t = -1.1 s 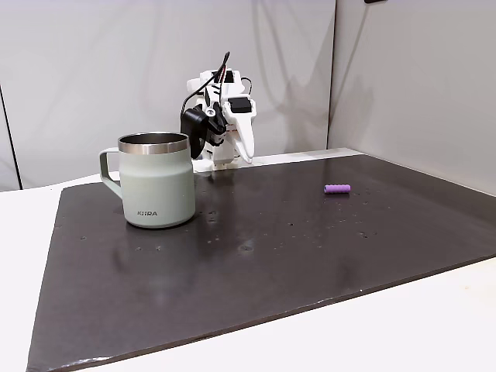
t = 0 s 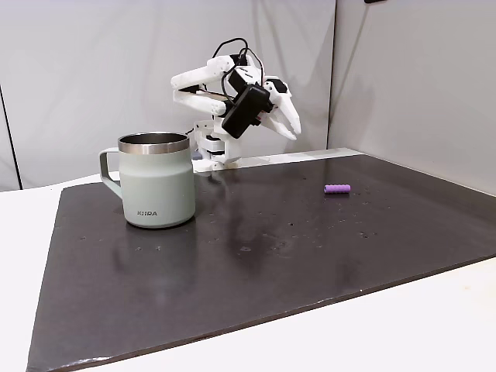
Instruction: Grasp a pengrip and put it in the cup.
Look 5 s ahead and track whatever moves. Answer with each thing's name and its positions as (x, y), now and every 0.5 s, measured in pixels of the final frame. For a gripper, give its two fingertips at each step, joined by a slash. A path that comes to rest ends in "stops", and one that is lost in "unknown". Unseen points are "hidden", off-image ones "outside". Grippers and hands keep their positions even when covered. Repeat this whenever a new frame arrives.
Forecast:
purple pen grip: (337, 189) (337, 189) (337, 189) (337, 189) (337, 189) (337, 189) (337, 190) (338, 190) (325, 168) (302, 130) (244, 111)
white robot gripper: (299, 133)/(295, 139) (336, 130)/(329, 136) (347, 150)/(340, 152) (352, 155)/(345, 155) (351, 167)/(346, 165) (354, 174)/(348, 169) (349, 184)/(343, 178) (340, 193)/(338, 187) (322, 174)/(322, 168) (298, 135)/(298, 130) (239, 115)/(241, 112)

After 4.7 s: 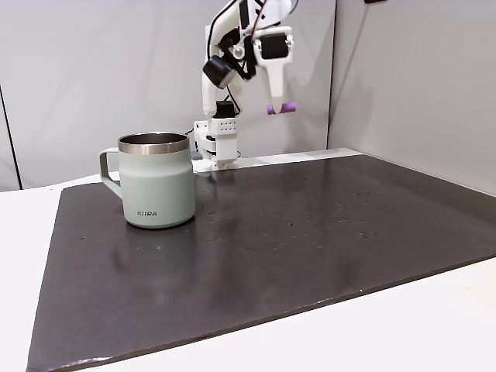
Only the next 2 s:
purple pen grip: (281, 109) (219, 112) (178, 112) (171, 109) hidden
white robot gripper: (277, 113)/(277, 109) (214, 116)/(216, 113) (170, 116)/(175, 114) (150, 109)/(164, 114) (130, 103)/(156, 119)

